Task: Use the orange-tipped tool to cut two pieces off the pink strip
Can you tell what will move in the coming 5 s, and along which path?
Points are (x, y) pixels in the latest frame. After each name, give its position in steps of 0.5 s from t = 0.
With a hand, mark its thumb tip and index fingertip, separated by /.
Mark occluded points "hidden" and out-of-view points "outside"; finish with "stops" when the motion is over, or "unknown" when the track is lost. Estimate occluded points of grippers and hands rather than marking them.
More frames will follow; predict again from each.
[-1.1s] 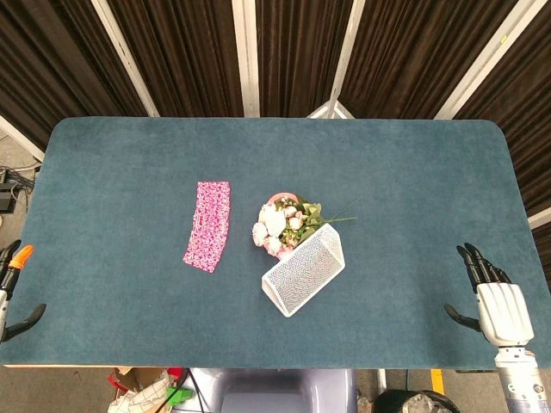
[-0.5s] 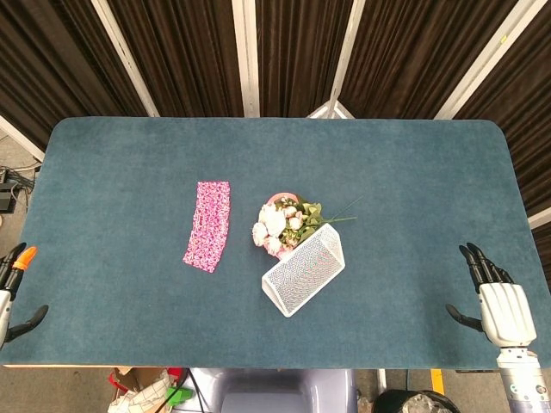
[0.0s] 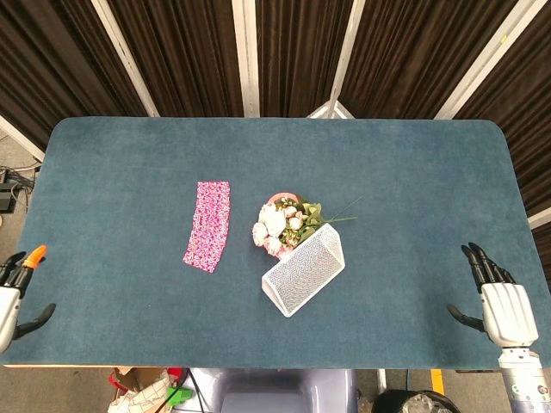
pink patterned card: (201, 259) (201, 259) (201, 259) (201, 259) (201, 259) (201, 259) (199, 260) (190, 264) (180, 277) (172, 287) (170, 288)
left robot hand: (54, 305)/(45, 247) (77, 286)/(84, 238) (114, 277)/(133, 242) (146, 274)/(164, 243) (173, 277)/(191, 250) (183, 278)/(200, 251) (184, 279)/(201, 253) (174, 287)/(192, 259) (162, 299)/(180, 272) (153, 304)/(171, 277) (162, 288)/(180, 260)

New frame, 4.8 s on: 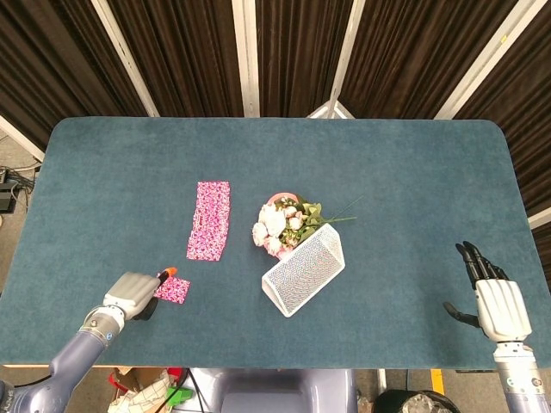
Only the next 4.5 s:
pink patterned card: (204, 250) (204, 250) (204, 250) (204, 250) (203, 249) (187, 247) (164, 250) (158, 251) stops
left robot hand: (157, 298)/(176, 269) (167, 277)/(185, 249) (177, 273)/(193, 247) (185, 273)/(200, 247) (186, 274)/(202, 248) (170, 276)/(185, 248) (138, 279)/(151, 253) (120, 274)/(133, 246) (104, 280)/(113, 237) (71, 295)/(66, 242)

